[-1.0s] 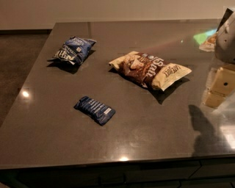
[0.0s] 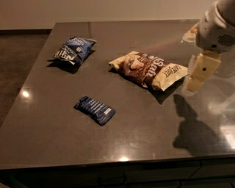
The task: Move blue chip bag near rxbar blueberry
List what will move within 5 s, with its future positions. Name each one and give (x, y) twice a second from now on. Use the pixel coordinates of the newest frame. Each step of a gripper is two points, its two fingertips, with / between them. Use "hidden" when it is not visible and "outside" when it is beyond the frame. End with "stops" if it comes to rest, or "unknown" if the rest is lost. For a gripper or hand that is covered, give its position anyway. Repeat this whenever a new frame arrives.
blue chip bag: (73, 51) (73, 51) (73, 51) (73, 51) (73, 51) (73, 51) (73, 51) (73, 51) (73, 50) (74, 47) (75, 42)
robot gripper: (187, 94)/(183, 39) (162, 78)/(162, 30) (139, 65)/(141, 23) (121, 62)/(123, 20) (104, 58)/(107, 19) (87, 60)/(93, 22) (75, 62)/(83, 26) (68, 62)/(78, 30) (68, 62)/(77, 34) (73, 57)/(77, 40) (77, 52)/(79, 44)

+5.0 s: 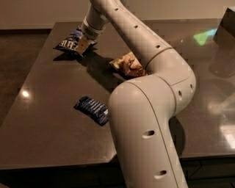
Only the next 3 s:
blue chip bag: (75, 42) (75, 43) (80, 50) (90, 61) (94, 76) (91, 83) (90, 84)
robot gripper: (77, 52)/(79, 44) (82, 48)/(82, 43) (90, 47)/(89, 43) (99, 53)/(97, 49) (103, 66)/(101, 62) (100, 73)/(98, 68) (99, 73)/(97, 68)

